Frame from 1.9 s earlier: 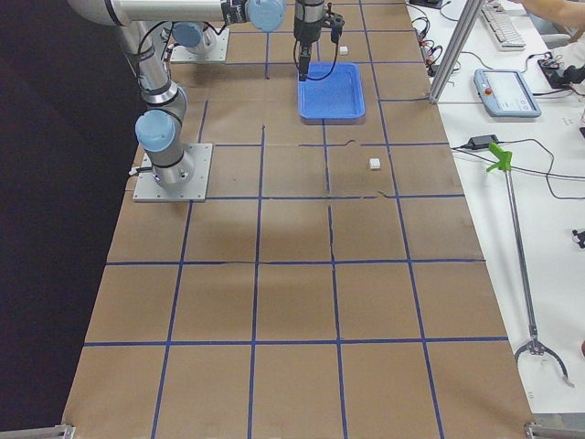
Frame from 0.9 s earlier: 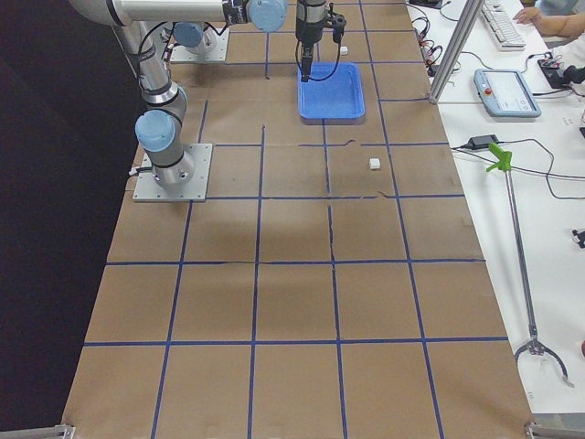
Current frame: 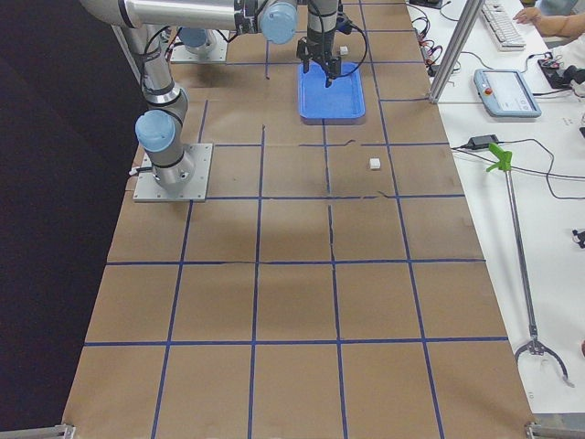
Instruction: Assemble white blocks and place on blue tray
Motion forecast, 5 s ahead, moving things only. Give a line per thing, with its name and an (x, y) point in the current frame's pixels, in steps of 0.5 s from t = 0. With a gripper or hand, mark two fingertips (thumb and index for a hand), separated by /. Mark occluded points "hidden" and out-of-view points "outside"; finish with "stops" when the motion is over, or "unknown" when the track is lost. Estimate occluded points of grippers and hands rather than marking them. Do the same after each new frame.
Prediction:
small white block: (344, 50) hidden hidden hidden hidden (343, 48) (337, 62) (330, 75) (329, 81) (327, 85) hidden
right gripper (near arm): (328, 87)/(305, 72) (352, 102)/(327, 93) (377, 116)/(348, 113) (396, 132)/(365, 133) (392, 151)/(363, 152) (388, 163)/(363, 163) (384, 164)/(367, 164) (379, 165)/(370, 165) (380, 163)/(371, 163) (381, 161)/(372, 161) (375, 147)/(366, 147)
left gripper (far arm): outside outside outside (342, 47)/(341, 39) (344, 46)/(344, 39) (342, 50)/(344, 45) (334, 62)/(339, 60) (326, 74)/(335, 74) (322, 76)/(336, 76) (318, 78)/(338, 77) outside

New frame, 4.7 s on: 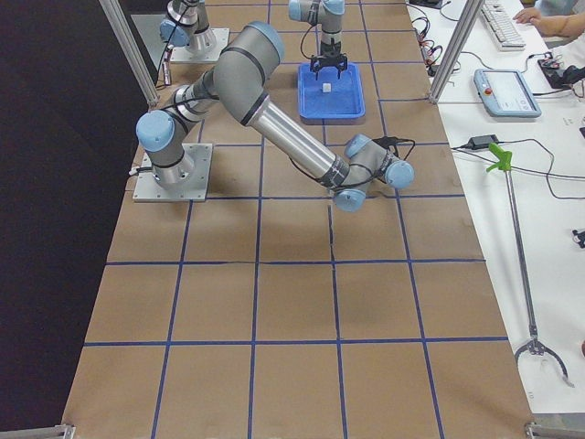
right gripper (near arm): (381, 160)/(372, 160) (370, 135)/(361, 135) (358, 110)/(349, 110) (348, 97)/(339, 96) (339, 94)/(331, 92) (331, 91)/(323, 88) stops
person's hand: (520, 12)/(513, 18) (520, 12)/(513, 18) (520, 12)/(513, 18) (522, 11)/(515, 17) (525, 8)/(519, 15) (528, 6)/(522, 13) (524, 6)/(516, 12) (519, 6)/(511, 11) (520, 5)/(512, 8) (524, 4)/(518, 3) outside

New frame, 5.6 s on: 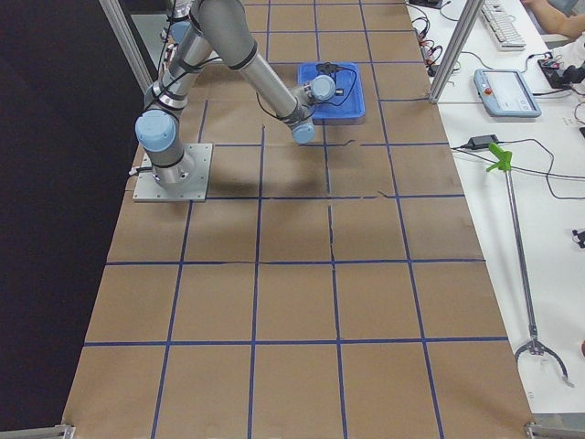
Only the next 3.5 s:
right gripper (near arm): (329, 91)/(321, 89) (329, 91)/(321, 89) (333, 92)/(318, 86) (337, 94)/(316, 84) (343, 96)/(319, 85) (348, 93)/(328, 80) (338, 87)/(325, 72) (329, 81)/(321, 65)

